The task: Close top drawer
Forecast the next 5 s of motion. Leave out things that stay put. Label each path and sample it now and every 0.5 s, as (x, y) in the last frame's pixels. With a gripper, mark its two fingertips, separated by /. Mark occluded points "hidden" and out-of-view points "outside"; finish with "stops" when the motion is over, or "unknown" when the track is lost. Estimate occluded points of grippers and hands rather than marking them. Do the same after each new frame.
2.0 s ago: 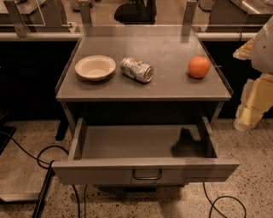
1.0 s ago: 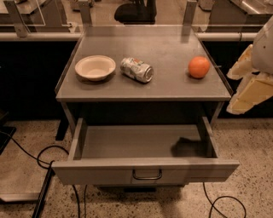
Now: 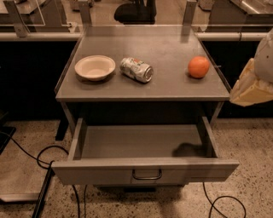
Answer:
gray drawer with metal handle: (144, 151) (144, 151) (144, 151) (144, 151) (144, 151) (144, 151) (144, 151) (144, 151) (144, 145) (144, 144) (144, 139)
robot gripper with yellow fingers: (231, 94)/(231, 100) (232, 131)/(232, 137) (228, 156)/(229, 162) (222, 170)/(222, 175) (212, 175)/(213, 180) (206, 173)/(206, 178) (204, 173)/(205, 177) (200, 168)/(201, 172) (195, 160)/(196, 163) (194, 160)/(195, 164) (189, 155)/(189, 158)

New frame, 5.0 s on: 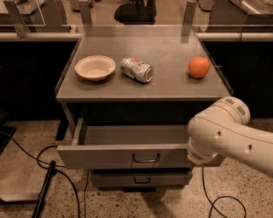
gray drawer with metal handle: (144, 139) (143, 132) (143, 130) (143, 129) (143, 125) (143, 125) (143, 125) (143, 125) (143, 125) (142, 122) (142, 120)
robot gripper with yellow fingers: (189, 155)/(189, 158) (187, 144)/(188, 149) (189, 142)/(189, 150) (190, 139)/(187, 156) (193, 131)/(182, 170) (193, 132)/(183, 168) (191, 137)/(186, 161) (187, 142)/(187, 150) (181, 139)/(182, 144) (181, 135)/(182, 140) (183, 132)/(183, 141)

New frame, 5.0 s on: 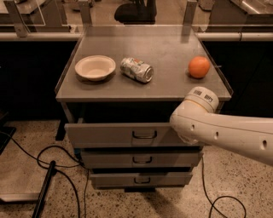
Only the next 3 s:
robot gripper with yellow fingers: (183, 132)/(183, 141) (183, 133)/(183, 141) (184, 130)/(184, 149) (185, 124)/(179, 156) (185, 125)/(180, 154) (183, 130)/(183, 145) (180, 133)/(181, 138)

